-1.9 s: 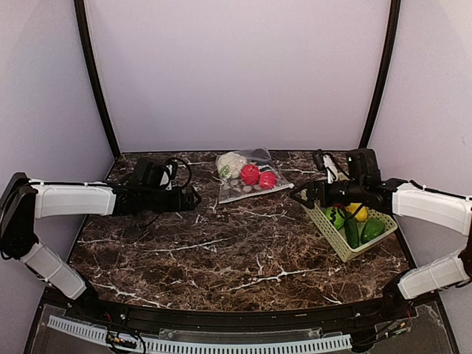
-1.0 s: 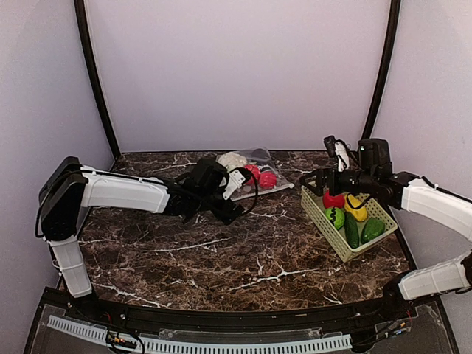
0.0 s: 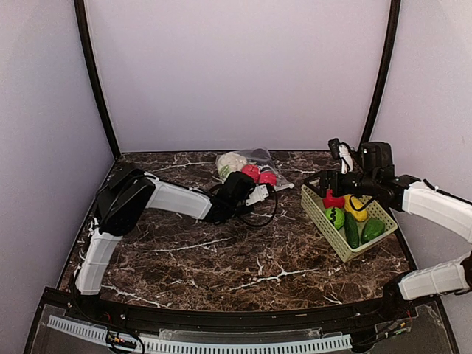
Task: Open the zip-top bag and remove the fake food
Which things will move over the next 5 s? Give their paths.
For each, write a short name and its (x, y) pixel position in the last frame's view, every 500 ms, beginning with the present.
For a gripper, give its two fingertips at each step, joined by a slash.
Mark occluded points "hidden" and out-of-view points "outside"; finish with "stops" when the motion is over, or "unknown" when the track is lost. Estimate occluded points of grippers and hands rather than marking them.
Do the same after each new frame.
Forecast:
clear polka-dot zip-top bag: (249, 176) (249, 174) (250, 175) (247, 200) (232, 223) (237, 214) (240, 209) (240, 209) (240, 208) (242, 210) (244, 213)
smooth red apple: (249, 174) (249, 174) (249, 179) (245, 199) (229, 223) (237, 215) (241, 209) (241, 209) (240, 209) (242, 211) (243, 213)
wrinkled red fruit: (268, 180) (266, 178) (265, 180) (262, 201) (249, 222) (255, 213) (259, 208) (259, 208) (258, 208) (260, 209) (262, 211)
white cauliflower with green leaves: (231, 165) (231, 165) hidden (228, 199) (210, 223) (216, 214) (220, 209) (220, 209) (219, 209) (221, 210) (223, 212)
dark purple vegetable: (258, 158) (258, 159) (256, 171) (254, 213) (239, 254) (250, 236) (256, 225) (256, 225) (256, 225) (258, 228) (262, 231)
robot's left gripper: (242, 184)/(247, 201) (245, 190)/(245, 191) (240, 174)/(240, 175) (228, 177)/(228, 178) (224, 181)/(224, 182) (223, 187)/(224, 187) (223, 186)/(223, 187) (223, 186)/(223, 186) (222, 185)/(222, 185) (220, 168)/(225, 187) (256, 182)/(255, 209)
robot's right gripper: (305, 181)/(324, 178) (305, 181)/(324, 178) (305, 180)/(321, 175) (301, 189)/(310, 174) (294, 216)/(295, 197) (286, 220)/(291, 202) (280, 214)/(285, 200) (273, 210)/(277, 198) (272, 204)/(273, 202) (274, 201)/(274, 200) (273, 205)/(273, 205)

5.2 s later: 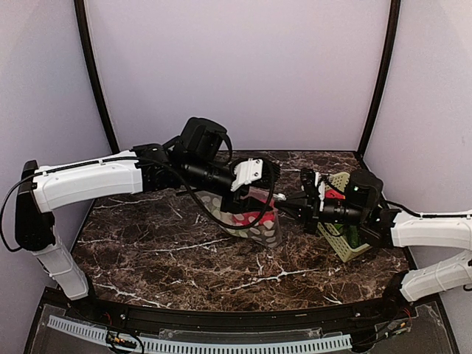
clear polka-dot zip-top bag: (246, 215) (246, 216) (247, 216) (249, 218) (250, 218) (254, 219) (256, 219) (256, 218) (256, 218) (251, 218) (248, 218)
smooth red apple: (244, 215) (245, 215) (245, 215) (248, 217) (251, 218) (255, 220) (259, 221) (261, 221) (262, 223) (258, 223) (256, 224)
wrinkled red fruit: (263, 213) (263, 213) (264, 214) (267, 215) (271, 215) (276, 215) (281, 214) (283, 213) (285, 212) (280, 211) (278, 211)
white cauliflower with green leaves: (224, 212) (225, 213) (225, 214) (227, 216) (229, 219) (232, 224) (235, 227) (237, 229) (236, 232) stops
dark purple vegetable: (265, 233) (265, 233) (266, 233) (268, 234) (271, 235) (274, 234) (276, 233) (277, 234) (275, 237) stops
robot's left gripper: (272, 189)/(271, 209) (283, 192)/(282, 207) (284, 197)/(284, 202) (283, 198)/(282, 201) (268, 195)/(267, 199) (243, 191)/(243, 195) (225, 196)/(225, 199) (201, 198)/(202, 201) (192, 199)/(195, 212) (196, 165)/(203, 195) (186, 172)/(203, 194)
robot's right gripper: (275, 205)/(275, 204) (275, 205)/(276, 204) (277, 205)/(277, 205) (280, 207)/(280, 207) (285, 209)/(285, 208) (294, 207)/(294, 206) (302, 202)/(303, 202) (306, 199)/(306, 199) (304, 199)/(305, 199) (294, 195)/(294, 195) (290, 195)/(290, 195)

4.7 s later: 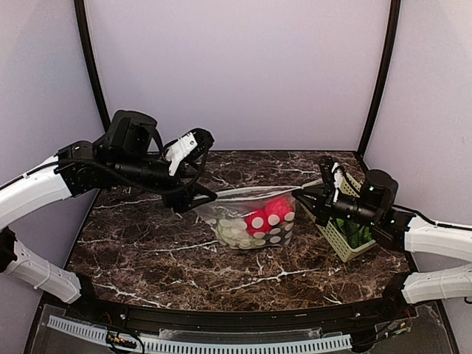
clear polka-dot zip-top bag: (249, 218) (247, 218) (248, 219) (246, 219) (231, 220) (203, 220) (221, 233) (229, 238) (228, 239) (228, 241) (227, 244)
smooth red apple: (257, 223) (254, 226) (254, 226) (253, 227) (241, 227) (212, 222) (230, 234) (238, 238) stops
wrinkled red fruit: (279, 209) (277, 213) (277, 215) (276, 214) (259, 211) (220, 197) (241, 212) (249, 217) stops
white cauliflower with green leaves: (233, 232) (232, 232) (232, 232) (231, 233) (218, 238) (194, 252) (206, 259) (211, 261) (213, 262) (214, 264) (214, 266)
dark purple vegetable: (273, 236) (272, 237) (272, 237) (271, 237) (265, 237) hidden (215, 237) stops
robot's left gripper: (204, 173)/(215, 196) (205, 163)/(215, 183) (233, 180)/(238, 196) (240, 194)/(241, 200) (221, 195)/(222, 195) (196, 197)/(196, 198) (229, 210)/(229, 210) (244, 209)/(245, 209) (247, 208)/(247, 208) (246, 214)/(246, 214) (247, 213)/(247, 213)
robot's right gripper: (293, 193)/(293, 192) (290, 197)/(290, 196) (290, 199)/(290, 199) (290, 199)/(290, 199) (264, 191)/(264, 190) (225, 177)/(225, 176) (260, 196)/(264, 187) (272, 195)/(278, 183) (248, 218)/(255, 203) (245, 223)/(253, 202) (242, 224)/(247, 203)

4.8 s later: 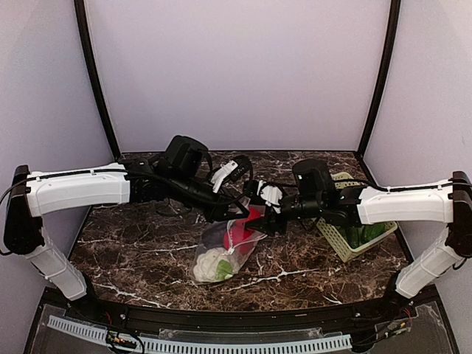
clear polka-dot zip-top bag: (228, 243) (226, 247) (225, 249) (226, 248) (226, 249) (225, 251) (221, 252) (219, 251) (218, 250) stops
wrinkled red fruit: (249, 220) (248, 223) (248, 224) (250, 224) (252, 227) (251, 230) (248, 229) (246, 228) (243, 228) (240, 231) (240, 232)
white cauliflower with green leaves: (214, 265) (214, 268) (214, 269) (214, 267) (214, 267) (213, 267) (210, 267) (207, 267) (205, 267) stops
dark purple vegetable: (215, 237) (214, 239) (213, 240) (212, 239) (212, 239) (211, 240) (207, 240) (205, 239) stops
robot's left gripper: (248, 214)/(248, 215) (239, 211)/(239, 211) (236, 214)/(237, 214) (234, 216)/(235, 216) (238, 223)/(238, 223) (236, 225)/(236, 225) (237, 225)/(237, 225) (238, 221)/(238, 222) (242, 219)/(242, 219) (238, 222)/(238, 223) (236, 224)/(236, 224)
robot's right gripper: (244, 225)/(248, 203) (241, 235)/(245, 212) (234, 256)/(235, 236) (232, 263)/(235, 237) (244, 266)/(251, 240) (244, 267)/(253, 243) (245, 264)/(255, 241) (239, 265)/(249, 237) (242, 259)/(251, 233) (238, 252)/(247, 229) (226, 250)/(233, 229)

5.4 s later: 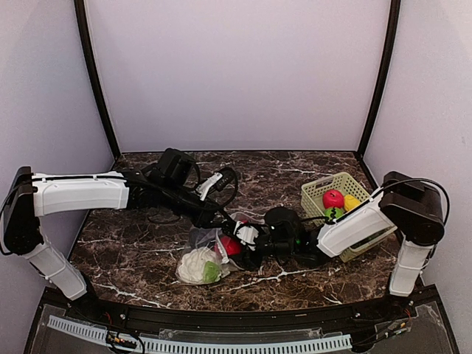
white cauliflower with green leaves: (201, 266) (198, 266) (197, 265) (197, 266) (196, 266) (196, 267) (194, 267) stops
robot's left gripper: (232, 224)/(233, 224) (229, 225)/(230, 225) (229, 226)/(229, 226) (228, 227)/(228, 227) (229, 227)/(229, 227) (228, 226)/(229, 227) (229, 227)/(229, 227) (224, 230)/(224, 230) (225, 231)/(226, 231) stops
robot's right gripper: (223, 258)/(230, 235) (220, 260)/(228, 234) (222, 260)/(230, 234) (224, 260)/(231, 236) (226, 249)/(234, 223) (227, 262)/(233, 239) (218, 255)/(225, 227) (212, 259)/(217, 230) (218, 262)/(224, 235) (221, 261)/(226, 238) (231, 259)/(236, 236)

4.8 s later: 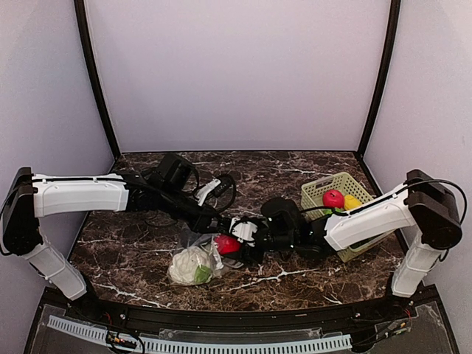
clear polka-dot zip-top bag: (205, 254) (208, 252) (211, 249) (211, 249) (211, 249) (211, 249) (211, 249) (208, 249) (204, 250) (199, 251) (194, 253)
smooth red apple: (228, 242) (243, 238) (273, 199) (318, 173) (319, 194) (323, 198) (322, 198) stops
wrinkled red fruit: (234, 233) (234, 234) (233, 234) (233, 234) (233, 234) (233, 234) (233, 234) (231, 233) (218, 232) (213, 238) (210, 239)
dark purple vegetable: (193, 238) (193, 237) (193, 236) (193, 236) (193, 236) (193, 236) (193, 236) (193, 236) (186, 239) (181, 241) (178, 242)
robot's left gripper: (228, 229)/(228, 229) (229, 226)/(229, 226) (230, 227)/(230, 227) (230, 226)/(231, 226) (231, 225)/(231, 226) (231, 225)/(231, 226) (231, 225)/(231, 225) (231, 225)/(231, 226) (232, 224)/(232, 224) (225, 223)/(226, 223) (217, 227)/(217, 228)
robot's right gripper: (224, 255)/(229, 232) (240, 260)/(246, 236) (263, 210)/(276, 189) (309, 172)/(326, 166) (311, 190)/(332, 187) (301, 179)/(322, 171) (256, 228)/(266, 209) (231, 235)/(243, 218) (220, 232)/(234, 214) (213, 239)/(224, 218) (206, 244)/(214, 220)

